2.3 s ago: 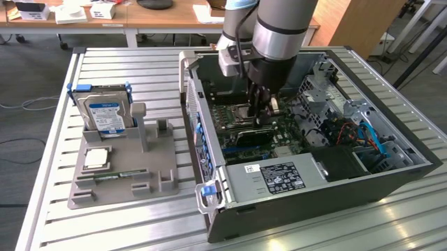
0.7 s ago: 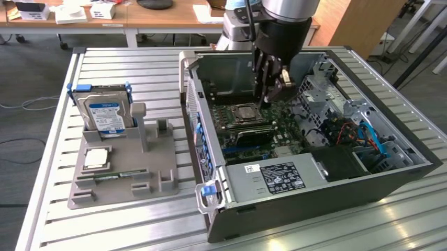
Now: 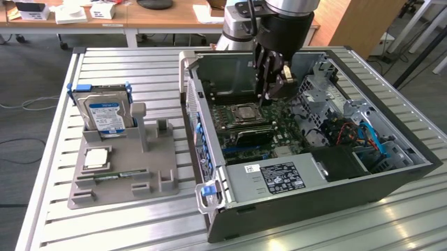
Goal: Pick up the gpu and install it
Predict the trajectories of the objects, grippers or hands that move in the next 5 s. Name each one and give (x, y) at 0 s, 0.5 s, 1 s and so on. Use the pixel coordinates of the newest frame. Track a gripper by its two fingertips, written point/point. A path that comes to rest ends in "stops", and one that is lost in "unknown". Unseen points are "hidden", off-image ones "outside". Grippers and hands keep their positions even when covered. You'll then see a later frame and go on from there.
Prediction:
gripper: (259, 94)/(264, 105) (259, 94)/(264, 105) (259, 94)/(264, 105) (259, 96)/(263, 103) (261, 99)/(261, 99) (261, 99)/(261, 99) (260, 99)/(260, 100) (252, 101)/(252, 101) stops

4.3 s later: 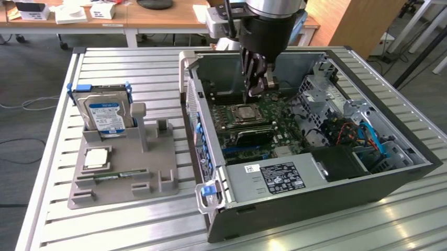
gripper: (248, 101)/(249, 102) (249, 101)/(249, 102) (249, 102)/(249, 102) (249, 101)/(249, 101) (248, 102)/(249, 102) (246, 104)/(246, 104) (246, 106)/(246, 106) (245, 109)/(245, 109) (244, 111)/(244, 111) (244, 112)/(244, 112) (243, 114)/(243, 115)

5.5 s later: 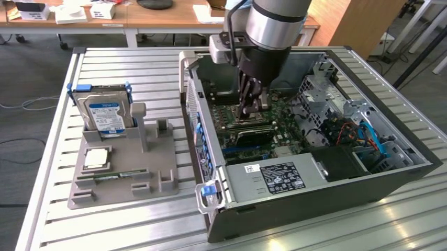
gripper: (242, 117)/(242, 117) (241, 120)/(241, 120) (241, 122)/(241, 122) (241, 122)/(241, 122) (238, 123)/(238, 123) (238, 123)/(238, 124) (237, 125)/(237, 125) stops

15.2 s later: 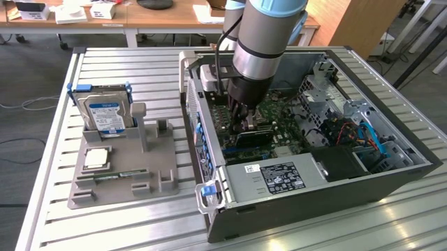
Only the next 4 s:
gripper: (233, 133)/(233, 133) (233, 133)/(233, 133) (233, 133)/(233, 133) (233, 133)/(233, 133) (233, 131)/(234, 131) (234, 128)/(234, 128) (235, 124)/(235, 124) (236, 120)/(236, 121) (237, 117)/(237, 117)

